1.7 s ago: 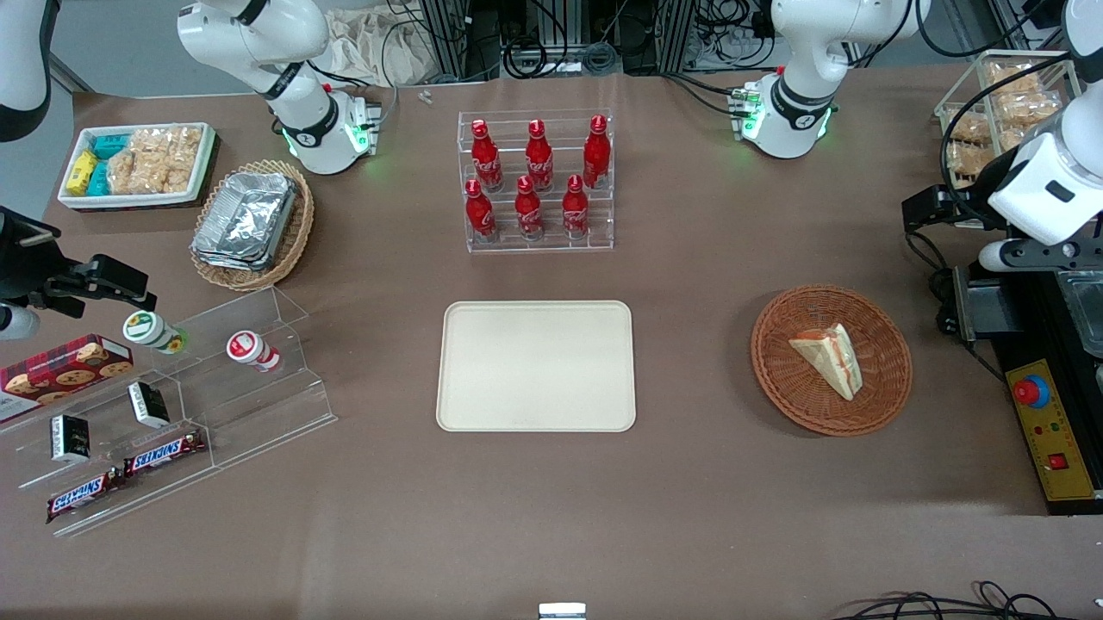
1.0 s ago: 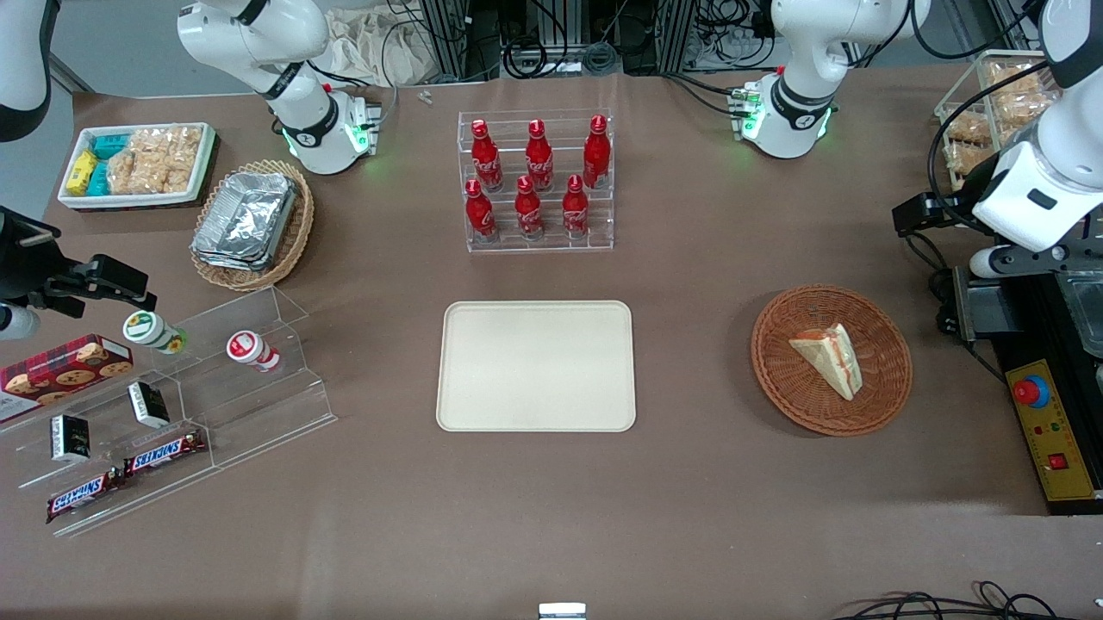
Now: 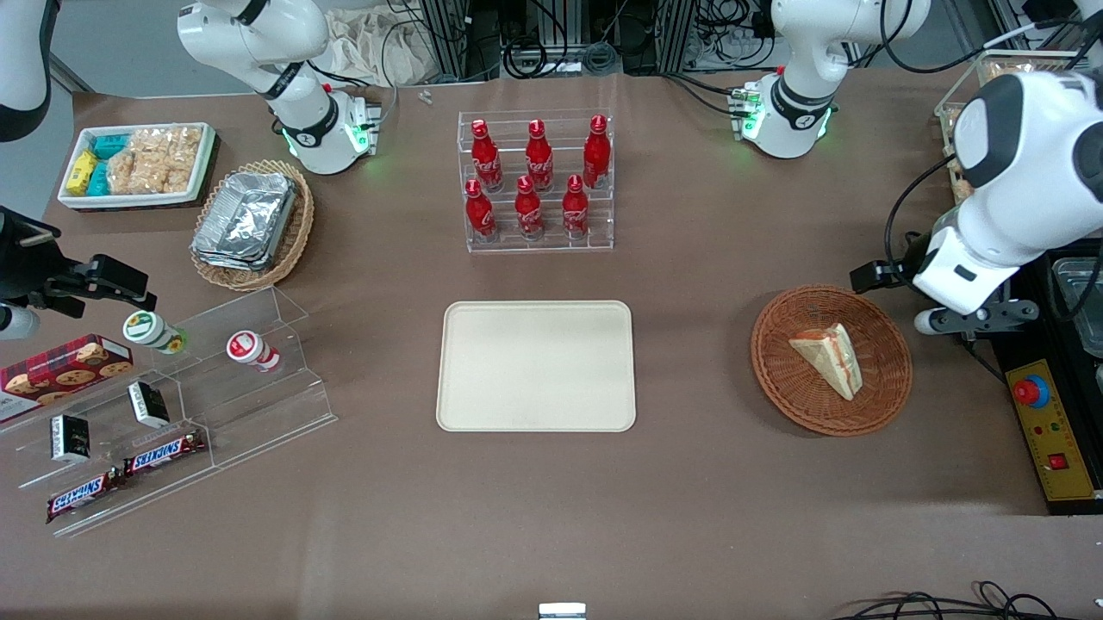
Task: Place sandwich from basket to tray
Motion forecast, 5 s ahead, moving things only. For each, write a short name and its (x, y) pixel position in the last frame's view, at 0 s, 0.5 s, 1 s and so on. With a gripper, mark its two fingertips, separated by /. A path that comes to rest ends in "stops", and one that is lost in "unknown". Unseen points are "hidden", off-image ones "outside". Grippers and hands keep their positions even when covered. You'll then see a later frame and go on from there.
wrapped triangular sandwich: (831, 358) (831, 358) (831, 358) (831, 358) (831, 358) (830, 359) (829, 360) (830, 349) (848, 318) (828, 302) (760, 301)
gripper: (858, 297)/(916, 290) (832, 315)/(884, 307) (820, 342)/(866, 328) (808, 358)/(850, 339) (803, 362)/(843, 342) (803, 362)/(839, 344) (813, 357)/(826, 351) (816, 355)/(824, 351) (843, 300)/(853, 297) (828, 289)/(839, 288) (751, 281)/(762, 282)

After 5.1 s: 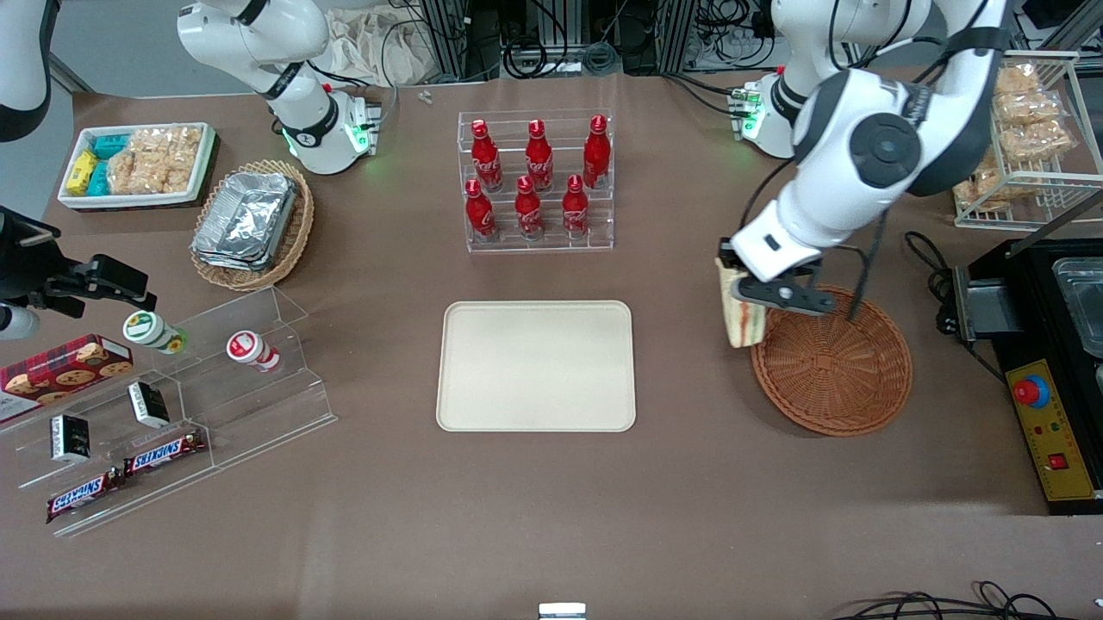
wrapped triangular sandwich: (743, 301) (679, 327) (639, 349) (621, 360) stops
gripper: (735, 281)/(746, 283) (670, 296)/(681, 300) (628, 318)/(638, 321) (609, 337)/(618, 339) (603, 342)/(625, 348) (591, 339)/(636, 350) (603, 350)/(652, 357) (642, 344)/(699, 345) (705, 342)/(766, 336) (799, 311)/(866, 307) (897, 259)/(966, 256)

